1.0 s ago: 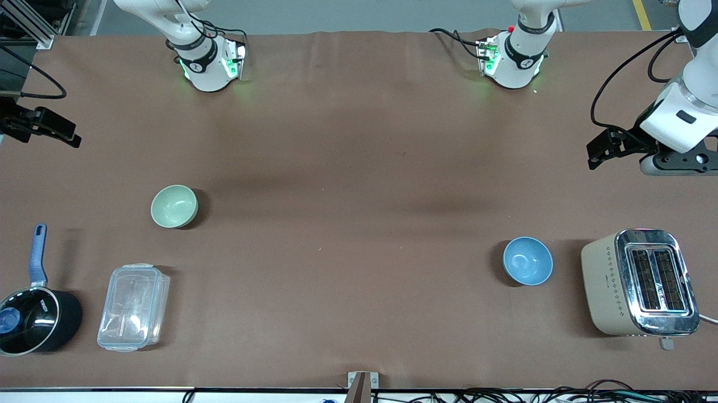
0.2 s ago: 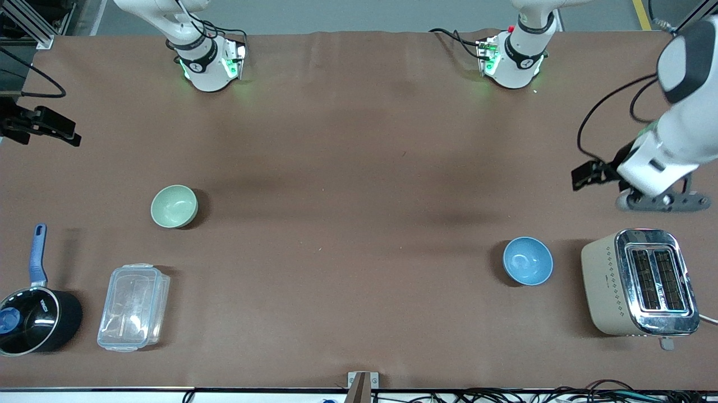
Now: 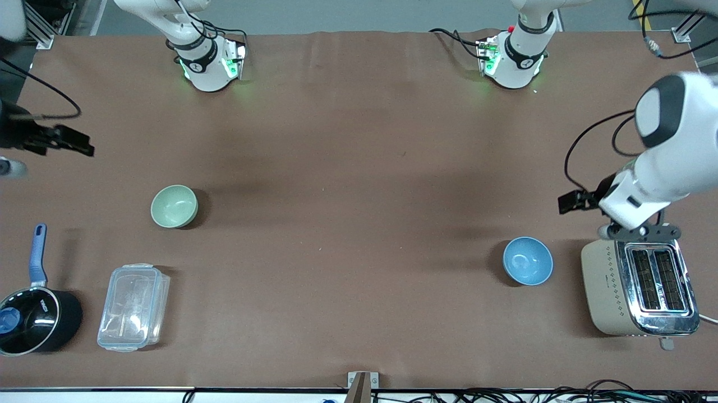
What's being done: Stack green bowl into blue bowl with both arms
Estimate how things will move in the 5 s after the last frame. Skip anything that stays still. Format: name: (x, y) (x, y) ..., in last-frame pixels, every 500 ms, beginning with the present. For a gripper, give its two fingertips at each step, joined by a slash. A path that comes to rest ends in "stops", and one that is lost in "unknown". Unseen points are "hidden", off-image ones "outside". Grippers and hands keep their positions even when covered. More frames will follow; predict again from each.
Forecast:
green bowl: (174, 206) (174, 206) (174, 206) (174, 205) (181, 198) (193, 193) (206, 188) (242, 189) (302, 194) (329, 197) (332, 195)
blue bowl: (527, 261) (527, 261) (527, 261) (519, 262) (476, 259) (422, 236) (364, 208) (334, 194) stops
robot's left gripper: (562, 210)/(601, 211) (541, 246)/(574, 241) (532, 259)/(559, 255) (537, 259)/(541, 258) (504, 258)/(506, 257) (398, 217)/(400, 216) (355, 190)/(356, 190) (350, 203)/(366, 200) (440, 226)/(476, 215) (540, 221)/(584, 214) (597, 178)/(647, 174)
robot's right gripper: (48, 151)/(92, 152) (116, 197)/(149, 198) (144, 207)/(172, 206) (154, 207)/(173, 206) (164, 202)/(167, 202) (147, 185)/(149, 185) (166, 180)/(168, 180) (219, 187)/(221, 187) (289, 189)/(291, 189) (307, 193)/(309, 193) (311, 190)/(312, 191)

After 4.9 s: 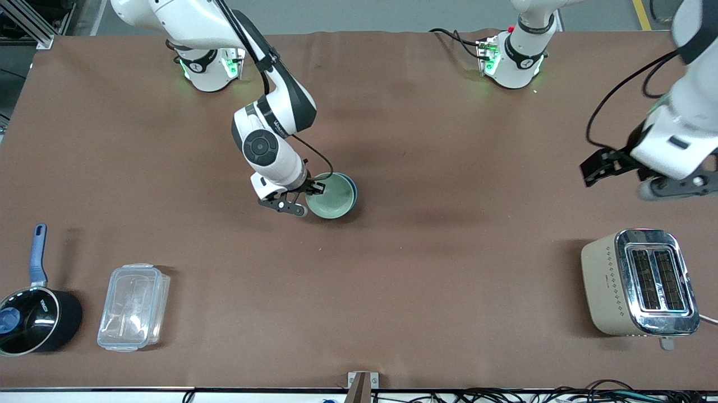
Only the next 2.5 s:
robot's left gripper: (589, 182)/(638, 177) (617, 162)/(669, 159) (615, 138)/(664, 135) (606, 144)/(655, 142) (609, 152)/(657, 150) (606, 152)/(654, 151)
robot's right gripper: (310, 191)/(312, 191) (317, 184)/(319, 184) (310, 181)/(324, 185) (224, 174)/(257, 185) (82, 168)/(124, 177) (37, 151)/(84, 154)

